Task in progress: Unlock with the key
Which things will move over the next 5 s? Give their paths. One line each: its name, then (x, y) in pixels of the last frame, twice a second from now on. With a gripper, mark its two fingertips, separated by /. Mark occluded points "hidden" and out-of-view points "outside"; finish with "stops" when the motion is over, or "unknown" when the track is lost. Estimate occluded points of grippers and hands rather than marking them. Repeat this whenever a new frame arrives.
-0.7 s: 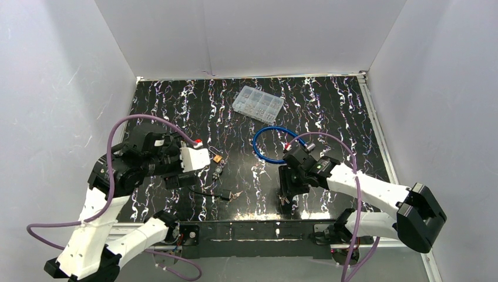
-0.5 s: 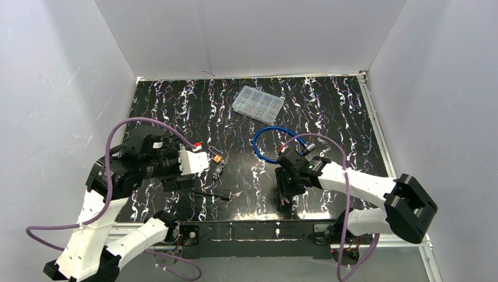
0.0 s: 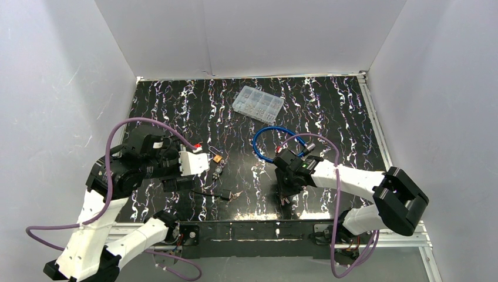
small metal keys: (284, 200) (282, 199) hidden (275, 168) (260, 146) (252, 133) (250, 131) (248, 132) hidden hidden (226, 138)
left gripper: (193, 186)/(166, 189) (196, 188)/(169, 191) (204, 186)/(181, 194) (224, 189)/(214, 173) (243, 175)/(241, 155) (250, 162)/(249, 147) (251, 149)/(250, 142) (244, 148)/(243, 144) (219, 165)/(216, 161) (212, 159)/(210, 158) (222, 133)/(221, 137)
right gripper: (280, 196)/(288, 197) (279, 194)/(284, 194) (277, 188)/(281, 189) (269, 169)/(272, 171) (259, 144)/(261, 147) (255, 132)/(256, 134) (253, 129)/(253, 132) (252, 131)/(253, 134) (253, 135)/(255, 138) (248, 135)/(251, 139) (237, 133)/(239, 137)

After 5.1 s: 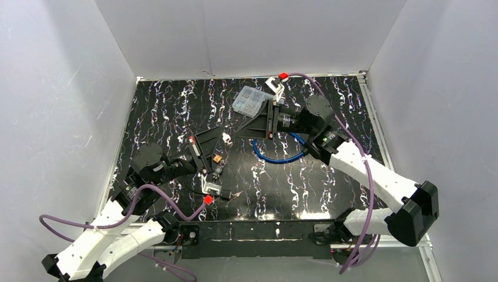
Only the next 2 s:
small metal keys: (226, 138) (228, 138) (228, 136) (250, 145) (291, 161)
left gripper: (224, 129)/(223, 134) (226, 127)/(224, 134) (227, 125)/(224, 134) (236, 138)/(233, 142) (252, 164)/(250, 158)
right gripper: (236, 132)/(237, 136) (232, 134)/(233, 138) (227, 137)/(229, 140) (250, 144)/(251, 147) (291, 156)/(292, 159)

